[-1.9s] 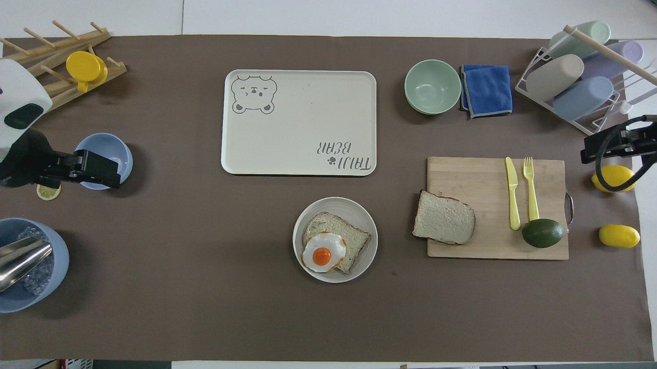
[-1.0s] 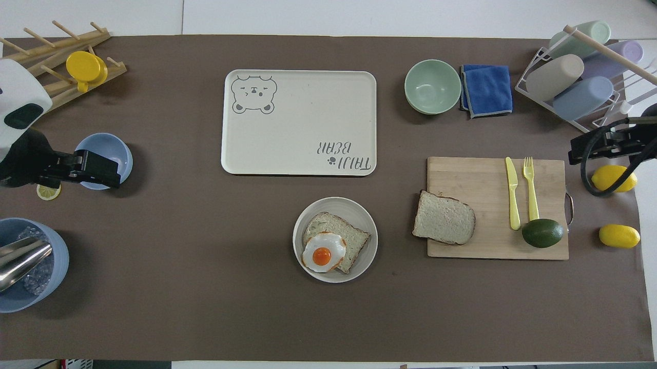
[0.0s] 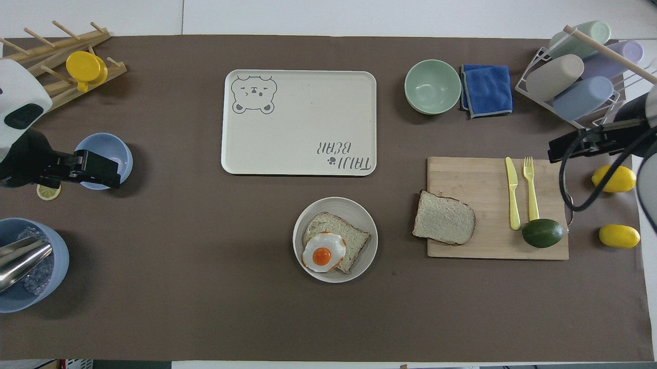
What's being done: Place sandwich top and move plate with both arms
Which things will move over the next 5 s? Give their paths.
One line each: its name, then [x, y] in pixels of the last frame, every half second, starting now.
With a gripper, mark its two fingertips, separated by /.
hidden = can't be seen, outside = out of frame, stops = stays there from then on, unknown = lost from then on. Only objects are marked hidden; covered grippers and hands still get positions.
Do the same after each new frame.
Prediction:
plain bread slice: [443, 217] [443, 217] [443, 217] [443, 217] [443, 217] [443, 217] [445, 217] [404, 216] [362, 230] [338, 238] [336, 233]
robot's right gripper: [609, 149]/[553, 156] [460, 161]/[414, 168] [420, 180]/[382, 181] [430, 196]/[395, 196] [433, 206]/[401, 206] [436, 213]/[406, 212] [430, 219]/[417, 219] [405, 217]/[400, 217] [342, 244]/[339, 244] [323, 243]/[320, 243] [322, 237]/[302, 239]

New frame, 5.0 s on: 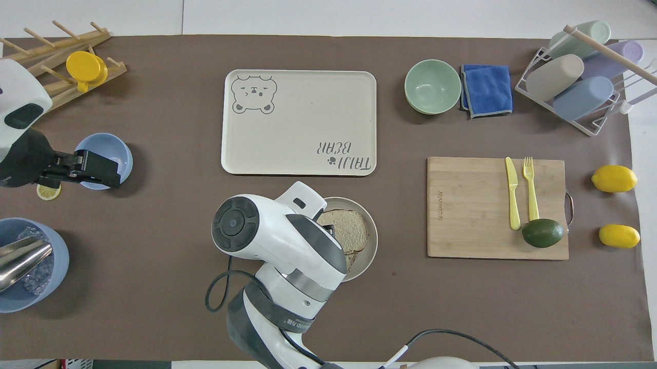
robot's left gripper: [114, 180]/[57, 181] [113, 175]/[56, 178] [185, 193]/[136, 193] [256, 206]/[216, 204] [281, 215]/[243, 213] [297, 230]/[263, 229] [299, 233]/[268, 234] [301, 235]/[271, 236] [302, 238]/[277, 238] [303, 240]/[283, 240] [302, 241]/[290, 241]
robot's right gripper: [322, 237]/[302, 239] [431, 174]/[383, 172] [576, 169]/[518, 165] [608, 171]/[551, 171] [628, 167]/[570, 171] [650, 167]/[591, 167] [650, 169]/[592, 171] outside/[602, 168] stops

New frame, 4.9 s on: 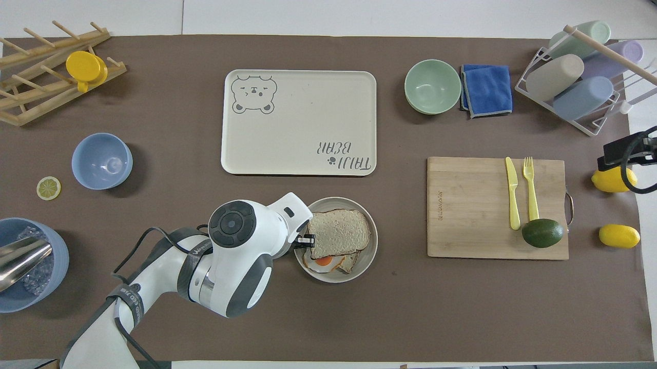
plain bread slice: [338, 233] [335, 233] [332, 229] [332, 217] [325, 183] [309, 130] [301, 105] stops
round white plate: [335, 240] [333, 240] [329, 237] [329, 226] [323, 193] [310, 141] [302, 115] stops
fried egg: [325, 252] [322, 252] [318, 248] [318, 238] [313, 206] [300, 153] [294, 129] stops
bread slice with egg topping: [337, 242] [334, 243] [330, 239] [331, 228] [325, 196] [312, 143] [305, 118] stops
robot's left gripper: [304, 241]/[288, 240] [299, 240]/[295, 240] [292, 236]/[289, 236] [294, 227]/[292, 227] [286, 198]/[284, 199] [273, 141]/[271, 141] [261, 119]/[259, 120] [263, 119]/[255, 122] [259, 109]/[228, 119] [180, 103]/[136, 109] [119, 145]/[64, 151]
robot's right gripper: outside/[603, 165] outside/[602, 164] outside/[603, 164] outside/[601, 164] outside/[601, 164] [654, 168]/[597, 166] [648, 168]/[591, 168] stops

